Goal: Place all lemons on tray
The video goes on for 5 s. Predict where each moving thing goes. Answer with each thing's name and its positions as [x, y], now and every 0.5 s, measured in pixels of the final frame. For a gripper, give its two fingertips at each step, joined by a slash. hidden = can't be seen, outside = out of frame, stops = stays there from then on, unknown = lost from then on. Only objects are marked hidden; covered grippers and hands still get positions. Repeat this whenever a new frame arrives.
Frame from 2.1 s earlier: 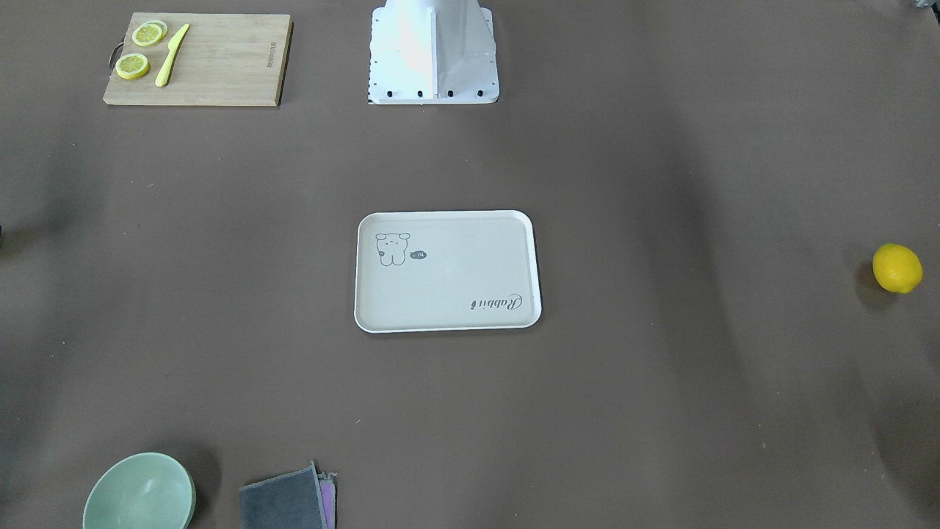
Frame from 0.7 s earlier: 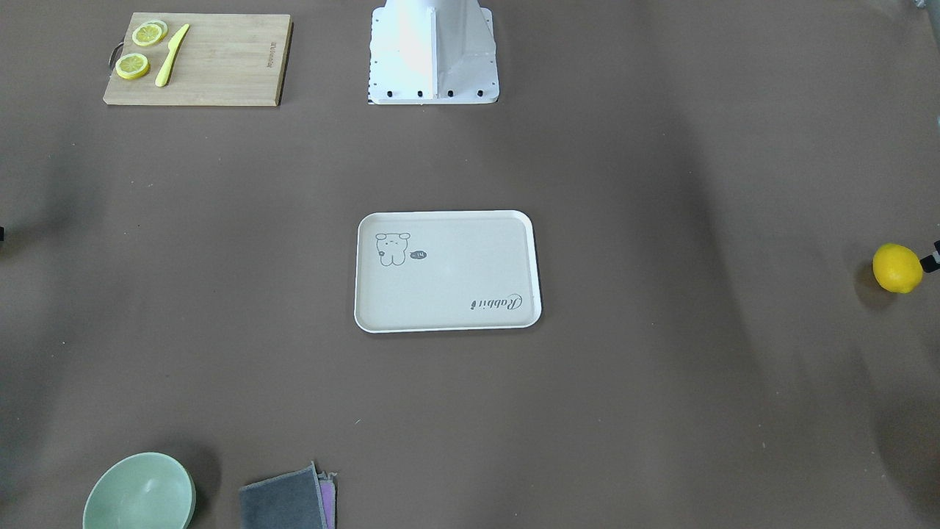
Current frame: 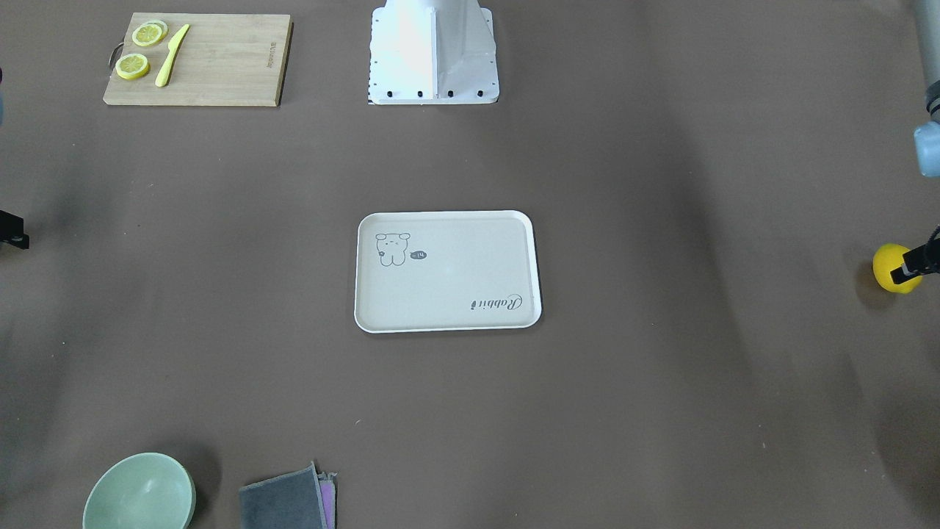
yellow lemon: [897, 269] [897, 269] [897, 269] [898, 269] [900, 270] [903, 270] [907, 270] [883, 269] [799, 267] [714, 264] [636, 261]
robot's left gripper: outside/[897, 278] [922, 301]/[868, 293] [922, 283]/[868, 275] [927, 271]/[873, 263] outside/[886, 257] outside/[888, 254] outside/[888, 254] [926, 268]/[888, 262] [885, 278]/[848, 274] [770, 265]/[735, 267] [635, 242]/[603, 247]
robot's right gripper: [21, 242]/outside [50, 255]/outside [60, 255]/outside stops

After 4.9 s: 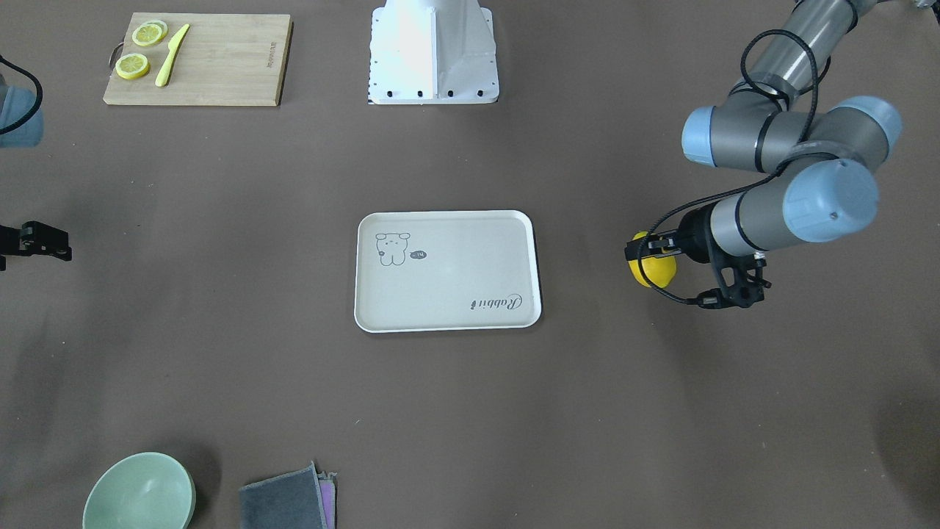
yellow lemon: [652, 262] [591, 259] [530, 256] [488, 257] [467, 262] [456, 265] [473, 263] [489, 262] stops
robot's left gripper: [665, 248]/[632, 252] [567, 239]/[535, 246] [522, 237]/[489, 243] [529, 234]/[483, 242] [603, 268]/[558, 283] [732, 299]/[686, 304] [786, 304]/[737, 303] [797, 307]/[748, 304] stops
robot's right gripper: [65, 255]/[3, 264] [66, 255]/[4, 264] [67, 255]/[5, 264] [67, 255]/[6, 264] [82, 262]/[20, 266] [102, 264]/[39, 265] [36, 240]/outside outside outside outside outside

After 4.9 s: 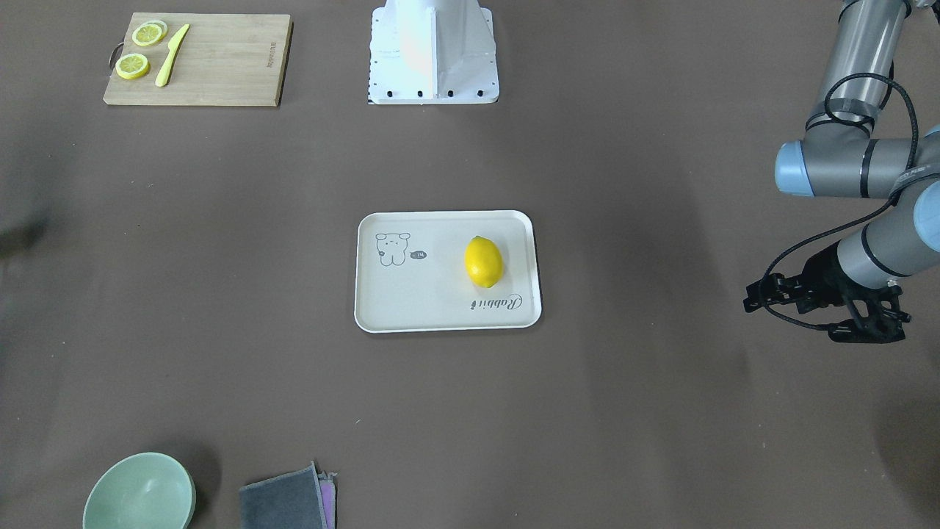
green lime: hidden hidden hidden hidden [190, 263] [254, 260] [338, 258] [378, 259] [396, 260] stops
robot's left gripper: [797, 307]/[747, 304] [797, 307]/[748, 304] [797, 306]/[747, 304] [796, 307]/[746, 305] [792, 307]/[743, 305] [789, 306]/[740, 305] [789, 305]/[740, 304] [789, 305]/[740, 304] [788, 304]/[740, 303] [812, 305]/[763, 304] [913, 306]/[858, 301]
robot's right gripper: outside outside outside [16, 259]/outside [130, 268]/[95, 269] [281, 258]/[248, 259] [375, 257]/[344, 257] [406, 257]/[370, 256] [410, 264]/[355, 263] [319, 289]/[262, 288] [103, 280]/[39, 288]

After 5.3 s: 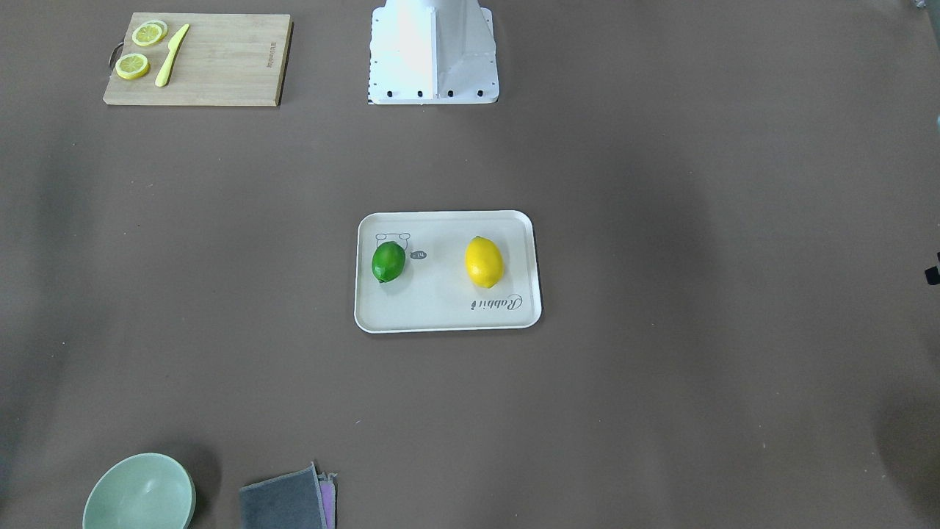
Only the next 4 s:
robot's left gripper: outside/[928, 281] outside outside outside outside stops

